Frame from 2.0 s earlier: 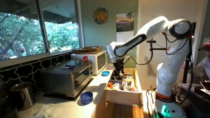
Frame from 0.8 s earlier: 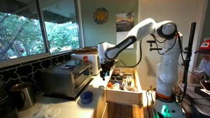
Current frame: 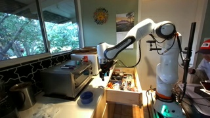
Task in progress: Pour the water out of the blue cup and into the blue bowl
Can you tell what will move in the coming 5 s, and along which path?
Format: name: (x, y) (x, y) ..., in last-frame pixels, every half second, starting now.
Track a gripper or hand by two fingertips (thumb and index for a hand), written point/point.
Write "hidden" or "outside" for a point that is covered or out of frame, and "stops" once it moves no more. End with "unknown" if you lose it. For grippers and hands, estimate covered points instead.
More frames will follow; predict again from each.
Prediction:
human hand: (191, 69)/(189, 71) (191, 72)/(189, 73) (192, 74)/(189, 75) (192, 70)/(190, 72) (196, 67)/(193, 68) (197, 65)/(193, 67) (198, 64)/(194, 66) (197, 64)/(194, 66) (195, 65)/(192, 67) (193, 68)/(190, 70) (191, 70)/(188, 72)
gripper: (108, 76)/(103, 80) (107, 82)/(101, 85) (102, 88)/(95, 91) (99, 90)/(92, 93) (98, 90)/(90, 92) stops

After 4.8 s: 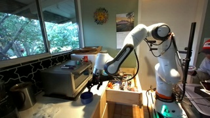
dark blue cup: (87, 98) (87, 98) (87, 98) (86, 98) (88, 97) (90, 91) (94, 84) (96, 81) (103, 72) (106, 69) (108, 67)
human hand: (192, 70)/(189, 72) (191, 70)/(188, 72) (190, 70)/(188, 72) (190, 70)/(188, 71) (188, 66)/(185, 67) (188, 63)/(184, 64) (197, 65)/(193, 66) (198, 62)/(194, 63) (194, 60)/(190, 61) (193, 61)/(190, 62) (193, 62)/(190, 63)
gripper: (97, 89)/(89, 92) (96, 92)/(88, 95) (94, 93)/(87, 95) (92, 94)/(90, 95) (93, 94)/(93, 94) (95, 88)/(94, 88) (99, 80)/(99, 81) (100, 79)/(100, 79) (108, 70)/(108, 70) (112, 67)/(112, 67) (112, 66)/(112, 66)

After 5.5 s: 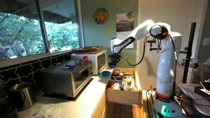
dark blue cup: (112, 65) (111, 66) (110, 66) (109, 66) (108, 66) (108, 66) (107, 65) (106, 65) (106, 64) stops
human hand: (193, 63)/(190, 65) (193, 65)/(190, 67) (193, 68)/(190, 69) (192, 70)/(189, 71) (192, 71)/(189, 73) (192, 72)/(189, 74) (192, 73)/(189, 75) (192, 73)/(189, 75) (194, 74)/(191, 76) (196, 75)/(193, 77) (198, 76)/(196, 79)
gripper: (116, 65)/(116, 65) (115, 65)/(115, 65) (113, 66)/(112, 66) (113, 66)/(112, 66) (112, 65)/(111, 65) (112, 66)/(111, 66) (111, 66)/(110, 66) (110, 65)/(110, 65) (110, 64)/(109, 63) stops

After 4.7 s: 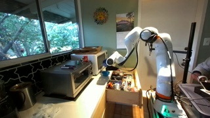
dark blue cup: (106, 63) (106, 63) (105, 62) (106, 62) (107, 61) (107, 61) (106, 61) (107, 62) (108, 63) (111, 62) (114, 62)
human hand: (196, 75)/(194, 78) (199, 76)/(198, 79) (200, 77)/(199, 80) (200, 77)/(198, 80) (200, 78)/(198, 81) (200, 79)/(198, 82) (200, 78)/(198, 82) (198, 76)/(196, 78) (194, 70)/(190, 71) (193, 68)/(190, 69) (192, 66)/(189, 67)
gripper: (110, 63)/(109, 63) (109, 62)/(109, 62) (109, 61)/(108, 61) (109, 60)/(109, 60) (110, 60)/(110, 60) (110, 60)/(109, 60) (109, 60)/(109, 60) (110, 60)/(109, 60) (111, 61)/(111, 61) (113, 56)/(113, 56) (118, 58)/(117, 58)

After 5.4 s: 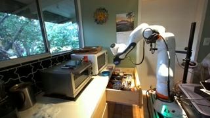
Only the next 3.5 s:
dark blue cup: (117, 62) (116, 64) (115, 65) (114, 65) (113, 66) (112, 69) (110, 69) (109, 69)
human hand: (192, 64)/(189, 66) (188, 63)/(185, 64) (185, 61)/(182, 63) (185, 62)/(182, 65) (184, 66)/(182, 68) (184, 67)/(181, 69) (181, 67)/(179, 70) (180, 67)/(177, 69)
gripper: (120, 60)/(120, 60) (121, 64)/(121, 64) (118, 64)/(118, 64) (118, 64)/(117, 64) (116, 67)/(116, 66) (115, 69)/(115, 69) (113, 70)/(113, 70) (111, 70)/(111, 70)

